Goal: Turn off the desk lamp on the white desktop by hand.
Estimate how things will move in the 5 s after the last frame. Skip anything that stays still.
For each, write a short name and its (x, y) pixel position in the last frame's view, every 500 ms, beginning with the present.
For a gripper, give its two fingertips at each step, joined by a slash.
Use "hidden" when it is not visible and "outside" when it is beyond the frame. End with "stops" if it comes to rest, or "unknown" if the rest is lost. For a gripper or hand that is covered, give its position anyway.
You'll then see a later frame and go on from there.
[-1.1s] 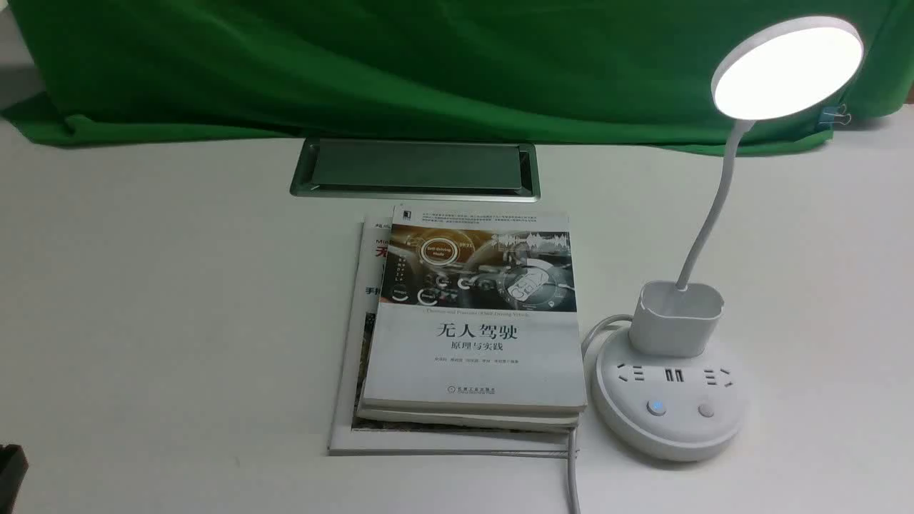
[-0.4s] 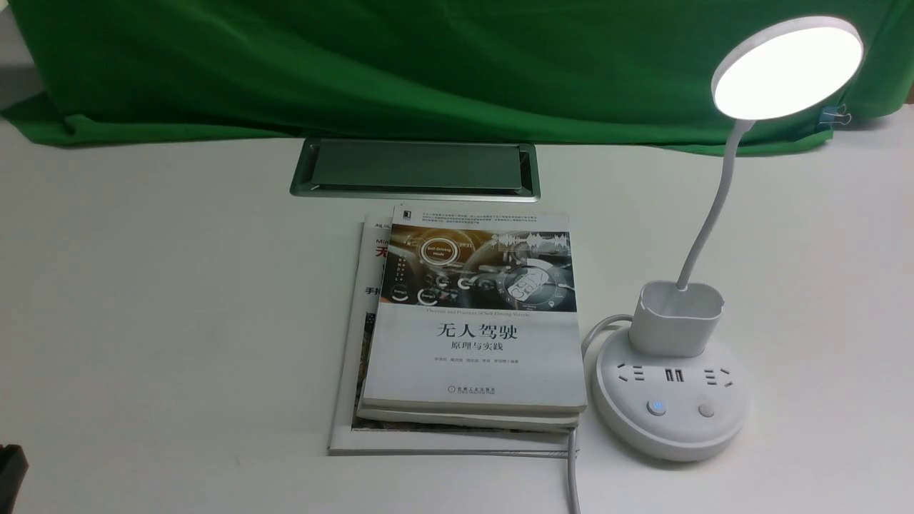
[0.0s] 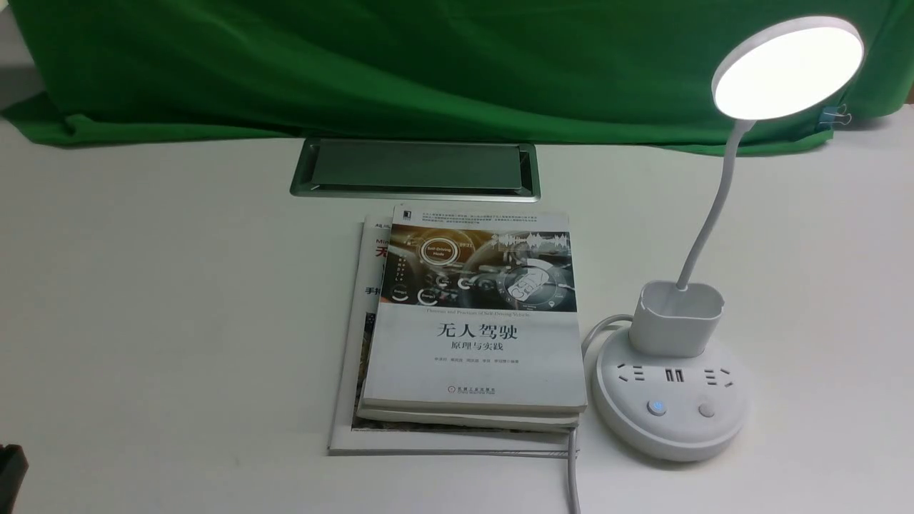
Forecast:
robot's right gripper: outside outside outside (755, 397)/(765, 396) (708, 392)/(717, 391) (701, 400)/(710, 399) (708, 378)/(713, 377) (703, 398)/(707, 397) (721, 385)/(725, 385) (834, 437)/(839, 436) outside

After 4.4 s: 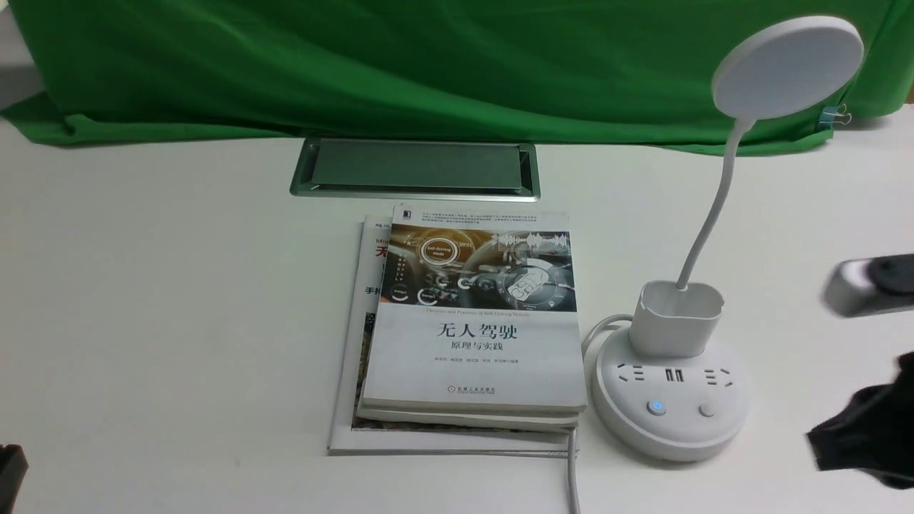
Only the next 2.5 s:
robot's right gripper: (823, 446)/(828, 445) outside outside outside stops

